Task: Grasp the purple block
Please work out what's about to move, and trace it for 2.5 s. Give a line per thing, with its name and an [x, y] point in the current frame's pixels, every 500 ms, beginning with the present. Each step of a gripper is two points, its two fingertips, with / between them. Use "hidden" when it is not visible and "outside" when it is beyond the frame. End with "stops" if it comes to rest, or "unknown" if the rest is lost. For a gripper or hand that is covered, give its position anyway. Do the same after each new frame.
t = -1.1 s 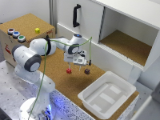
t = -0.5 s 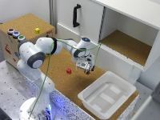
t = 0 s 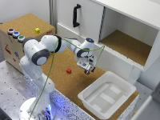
gripper: [89, 69]/[81, 66] [89, 69]/[81, 66] [90, 69]/[83, 65] [93, 70]/[85, 67] [93, 71]/[87, 67] [91, 70]/[88, 68]

